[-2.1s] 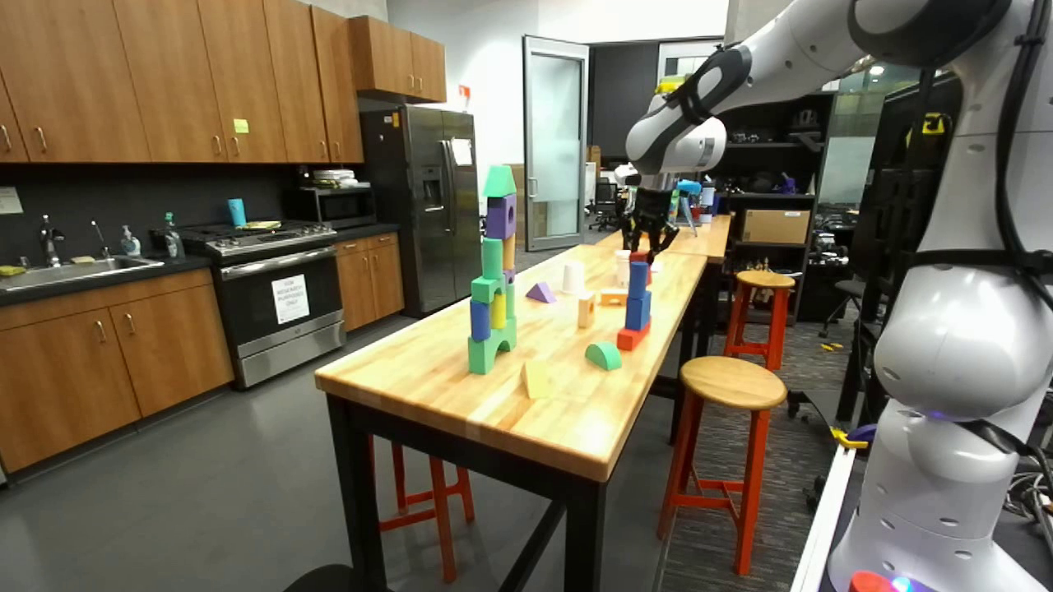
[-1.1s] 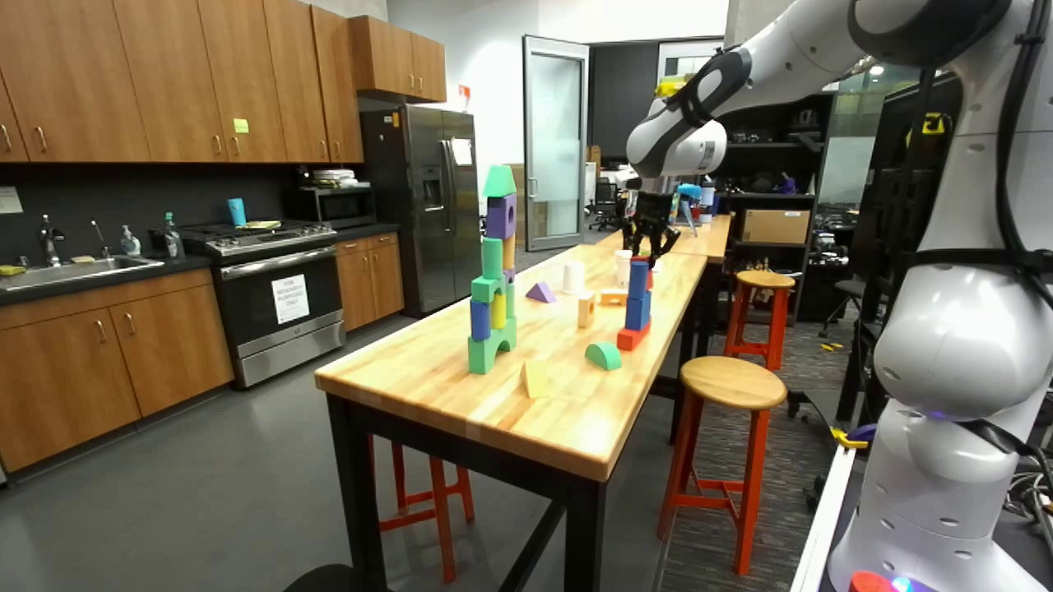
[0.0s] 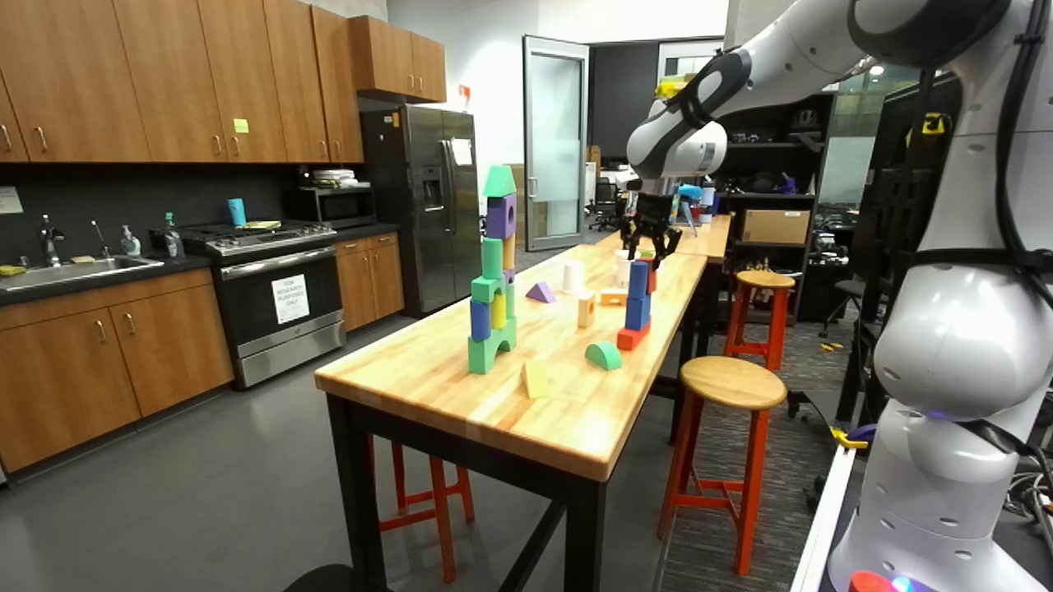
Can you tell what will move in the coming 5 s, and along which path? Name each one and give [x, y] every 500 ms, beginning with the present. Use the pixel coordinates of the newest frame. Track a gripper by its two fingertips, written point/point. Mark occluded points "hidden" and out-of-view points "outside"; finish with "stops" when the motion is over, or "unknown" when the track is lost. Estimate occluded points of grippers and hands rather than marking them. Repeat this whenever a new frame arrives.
gripper: [632, 262]/[654, 270] [630, 260]/[657, 270] [630, 260]/[657, 270] [628, 258]/[661, 270] [629, 259]/[661, 270] [646, 255]/[682, 261] [645, 209]/[684, 219] [645, 202]/[684, 213] [645, 203]/[684, 214] [640, 192]/[674, 207] [641, 191]/[673, 206]

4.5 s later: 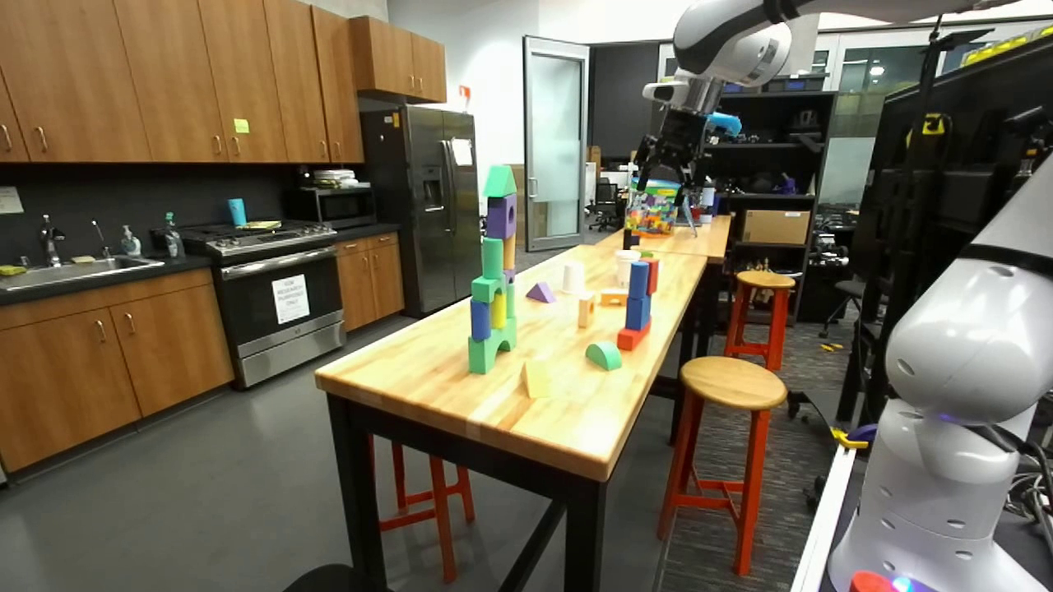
gripper: [641, 193]/[675, 208] [641, 191]/[673, 206] [635, 196]/[660, 207] [629, 196]/[644, 203] [622, 197]/[628, 197] [619, 185]/[609, 176] [645, 183]/[626, 176] [648, 184]/[629, 177] [638, 200]/[613, 191] [616, 201]/[579, 201] [616, 203]/[583, 202]

